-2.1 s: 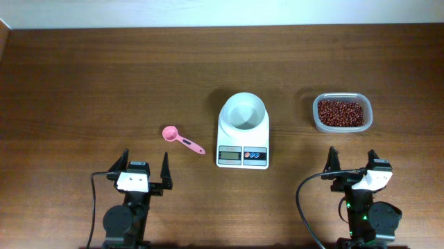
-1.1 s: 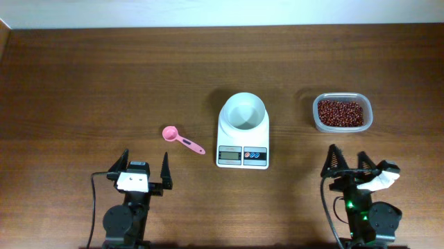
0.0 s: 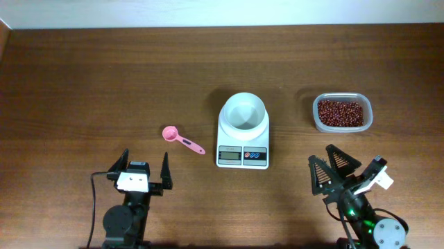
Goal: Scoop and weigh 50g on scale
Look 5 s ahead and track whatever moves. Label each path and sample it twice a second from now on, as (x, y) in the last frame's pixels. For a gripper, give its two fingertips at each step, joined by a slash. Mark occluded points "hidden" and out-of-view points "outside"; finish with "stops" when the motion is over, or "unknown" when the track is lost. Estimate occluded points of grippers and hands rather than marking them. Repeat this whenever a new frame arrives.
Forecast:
robot's left gripper: (128, 150)/(165, 153) (128, 150)/(165, 153) (128, 150)/(165, 153) (128, 150)/(165, 153) (128, 150)/(165, 153) (128, 150)/(165, 153) (128, 150)/(165, 153) (128, 150)/(165, 153) (121, 148)/(159, 148) (107, 143)/(150, 141) (101, 105)/(144, 102)
robot's right gripper: (313, 156)/(329, 146) (315, 153)/(335, 148) (320, 154)/(340, 150) (327, 158)/(349, 157) (334, 157)/(353, 153) (332, 139)/(350, 144) (331, 115)/(347, 114) (346, 105)/(353, 103) (354, 101)/(360, 99) (356, 93)/(360, 93) (352, 92)/(354, 93)

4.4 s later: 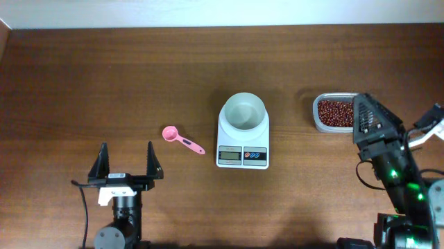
pink measuring scoop: (182, 139) (182, 139) (182, 139) (182, 139) (182, 139) (182, 139) (182, 138) (182, 134) (181, 126) (188, 128) (200, 135)
robot's left gripper: (106, 143)/(149, 141) (96, 119)/(141, 116) (135, 81)/(172, 82) (124, 119)/(149, 100) (147, 133)/(165, 115) (156, 140)/(169, 129) (161, 139)/(167, 135) (164, 137)/(164, 137) (160, 128)/(160, 128) (164, 138)/(164, 138) (177, 142)/(177, 142)
robot's right gripper: (357, 96)/(362, 95) (354, 91)/(356, 92) (348, 94)/(350, 95) (346, 96)/(348, 98) (343, 98)/(345, 101) (343, 98)/(345, 101) (340, 101)/(342, 105) (334, 103)/(336, 109) (331, 96)/(334, 103) (302, 110)/(305, 117) (254, 135)/(262, 137)

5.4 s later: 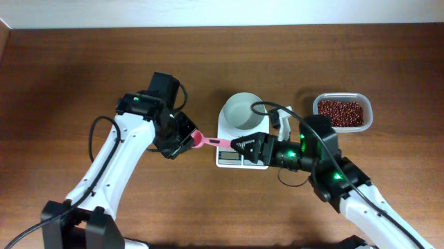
pink measuring scoop: (210, 141) (217, 143) (225, 145) (228, 146) (228, 146) (228, 147) (245, 144) (275, 140) (297, 131) (309, 121) (319, 113)
robot's left gripper: (193, 146)/(193, 146) (204, 148)/(204, 148) (212, 150)/(212, 150) (212, 150)/(212, 150) (211, 150)/(211, 150) (204, 153)/(214, 145) (191, 159)/(220, 139) (195, 156)/(215, 142) (218, 158)/(224, 155) (216, 152)/(217, 152) (226, 154)/(226, 154)
robot's right gripper: (232, 143)/(244, 146) (219, 146)/(229, 149) (220, 146)/(229, 148) (223, 145)/(228, 147) (224, 146)/(227, 146) (226, 146)/(226, 146) (242, 148)/(242, 148) (273, 144)/(274, 144) (299, 134)/(299, 134) (310, 127)/(310, 128) (319, 116)/(319, 116)

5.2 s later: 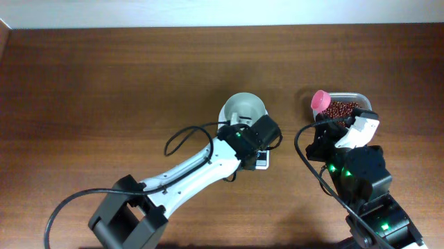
pink measuring scoop: (323, 111) (344, 102) (361, 104) (339, 116) (339, 115) hidden hidden hidden hidden (350, 113) (338, 111)
robot's left gripper: (233, 155)/(233, 155) (238, 158)/(238, 158) (249, 156)/(249, 156) (250, 156)/(250, 156) (248, 156)/(248, 156) (247, 155)/(247, 155) (246, 156)/(246, 156) (237, 150)/(252, 158) stops
robot's right gripper: (321, 115)/(321, 115) (342, 107)/(342, 107) (359, 110)/(359, 110) (335, 116)/(335, 116) (335, 115)/(335, 115) (354, 115)/(354, 115) (346, 119)/(346, 119) (341, 119)/(341, 119) (342, 118)/(342, 118) (348, 113)/(349, 113) (356, 113)/(356, 113)

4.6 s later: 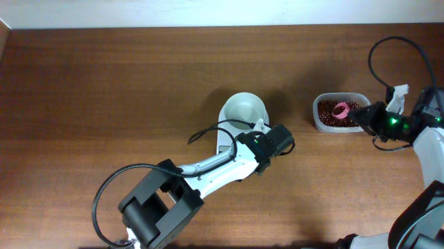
pink measuring scoop: (350, 113) (335, 111) (319, 108) (313, 106) stops
robot's left gripper: (236, 150)/(254, 159) (235, 149)/(254, 159) (235, 149)/(254, 159) (238, 153)/(253, 161) (246, 158)/(247, 159) (246, 156)/(246, 156) (248, 153)/(248, 153) (247, 153)/(247, 153) (249, 152)/(249, 152) (245, 154)/(245, 154) (229, 141)/(231, 142)
robot's right gripper: (350, 112)/(351, 113) (356, 111)/(356, 111) (330, 107)/(330, 107) (318, 108)/(318, 108) stops

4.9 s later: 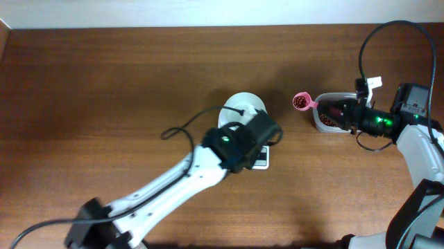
pink measuring scoop: (313, 104) (313, 104) (313, 104) (312, 105) (306, 105) (282, 106) (269, 102) (262, 105) (262, 108) (262, 108) (268, 103)
robot's left gripper: (240, 144)/(241, 145) (196, 137)/(226, 157) (189, 134)/(207, 166) (186, 134)/(204, 166) (182, 130)/(200, 164) stops
robot's right gripper: (318, 106)/(318, 106) (318, 106)/(318, 106) (318, 106)/(318, 106) (318, 106)/(318, 106) (309, 106)/(309, 106) (281, 106)/(281, 106) (270, 101)/(270, 101) (259, 106)/(260, 106) (262, 108)/(262, 108) stops

